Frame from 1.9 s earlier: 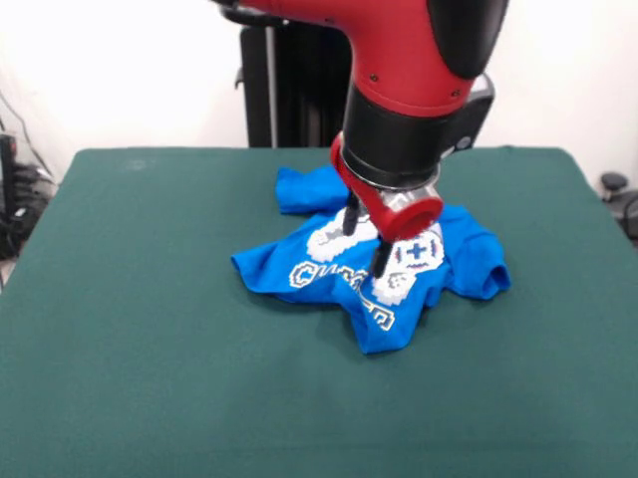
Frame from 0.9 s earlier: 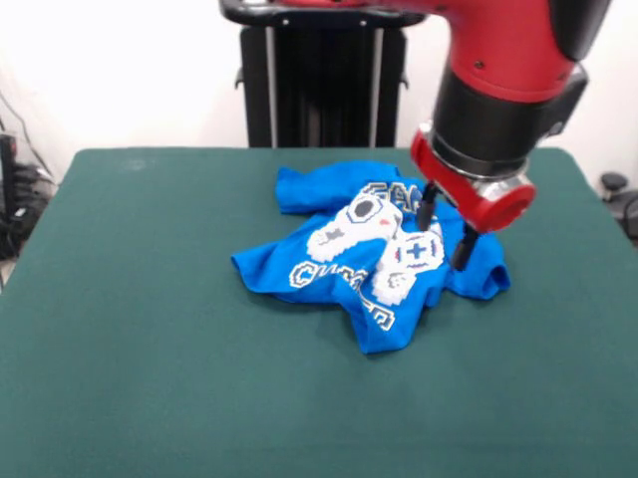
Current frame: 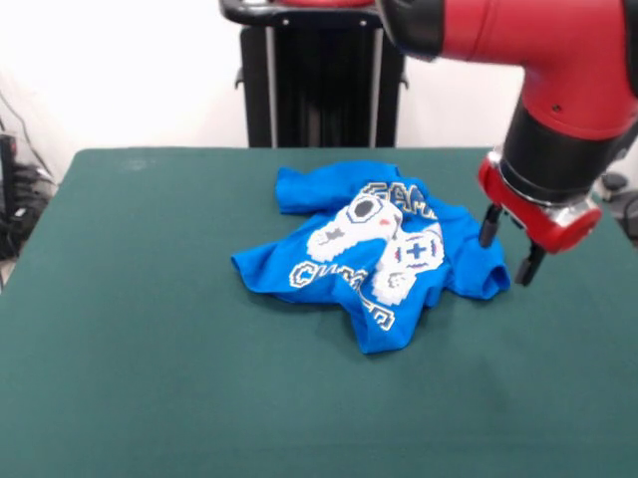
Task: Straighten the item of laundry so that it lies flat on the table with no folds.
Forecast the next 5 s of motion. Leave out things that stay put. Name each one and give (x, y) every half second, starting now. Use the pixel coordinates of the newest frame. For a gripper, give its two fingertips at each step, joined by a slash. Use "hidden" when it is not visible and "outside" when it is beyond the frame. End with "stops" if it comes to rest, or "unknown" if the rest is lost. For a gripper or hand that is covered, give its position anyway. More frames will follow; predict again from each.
blue printed T-shirt: (373, 248) (373, 248) (373, 248) (374, 248) (375, 248) (380, 251) (399, 257) (430, 263) (452, 267) (461, 269) (461, 269)
gripper: (515, 278)/(488, 250) (514, 297)/(489, 271) (507, 296)/(484, 270) (504, 284)/(494, 273) (504, 281)/(504, 281) (507, 288)/(507, 288) (564, 300)/(564, 300) (603, 299)/(603, 299) (626, 292)/(626, 292) outside outside/(635, 243)

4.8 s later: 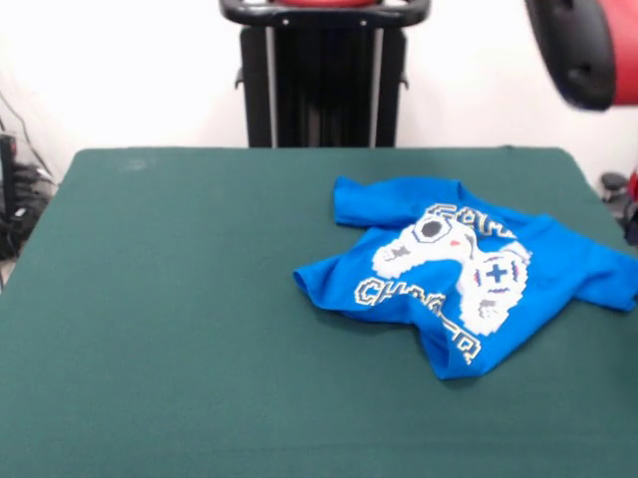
gripper: outside outside/(610, 244) (569, 268)/(537, 240) (502, 268)/(474, 239) (393, 264)/(373, 235) (318, 240)/(306, 212) (322, 257)/(309, 230) (337, 279)/(322, 254) (325, 284)/(309, 259) stops

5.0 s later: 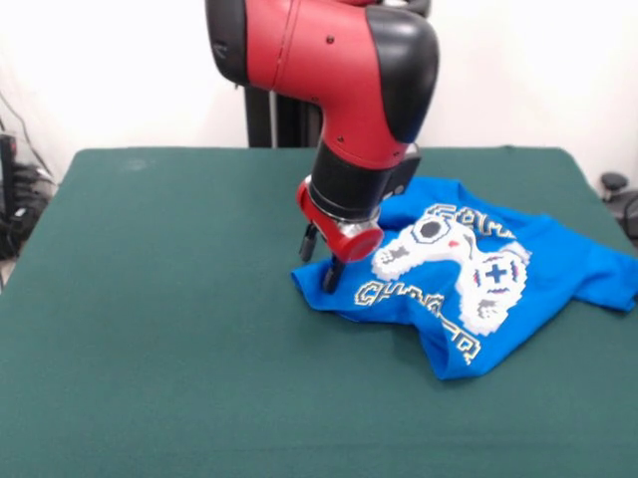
blue printed T-shirt: (460, 269) (457, 269) (457, 269) (456, 269) (452, 270) (427, 271) (414, 273) (412, 277) (411, 279) (409, 280) (394, 283)
gripper: (322, 287)/(306, 263) (311, 276)/(311, 276) (310, 276)/(310, 276) (309, 276)/(309, 276) (301, 275)/(301, 275) (269, 268)/(269, 268) (257, 267)/(257, 267) (256, 283)/(256, 283) (255, 292)/(255, 292) (253, 293)/(253, 293) (231, 284)/(231, 284)

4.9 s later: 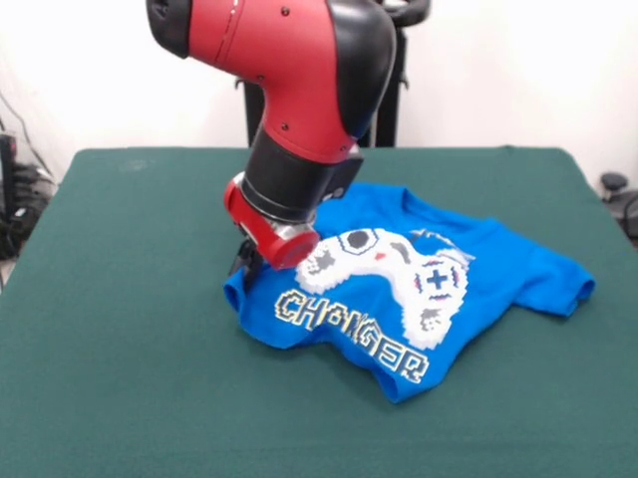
blue printed T-shirt: (399, 283) (373, 285) (361, 285) stops
gripper: (236, 287)/(236, 287) (202, 270)/(202, 270) (195, 274)/(180, 247) (217, 281)/(201, 254) (274, 280)/(259, 252) (312, 252)/(296, 226) (337, 220)/(321, 195) (354, 201)/(339, 178) (365, 201)/(349, 179) (364, 207)/(347, 186) (365, 207)/(347, 186)

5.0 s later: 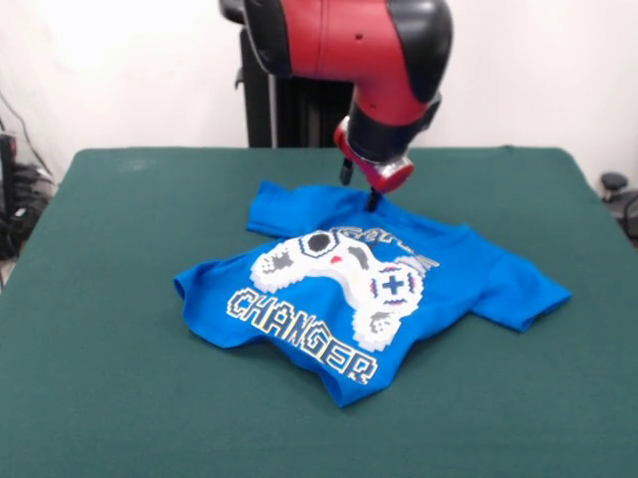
blue printed T-shirt: (361, 284) (361, 282) (365, 242) (372, 226) (372, 226) (372, 227) (369, 232) (360, 244) (353, 247) stops
gripper: (364, 207)/(347, 186) (368, 200)/(356, 177) (382, 169)/(373, 144) (396, 160)/(385, 136) (397, 162)/(382, 140) (382, 177)/(365, 156) (365, 195)/(346, 174) (338, 227)/(319, 205) (342, 201)/(329, 175) (363, 170)/(350, 143) (359, 194)/(346, 169)

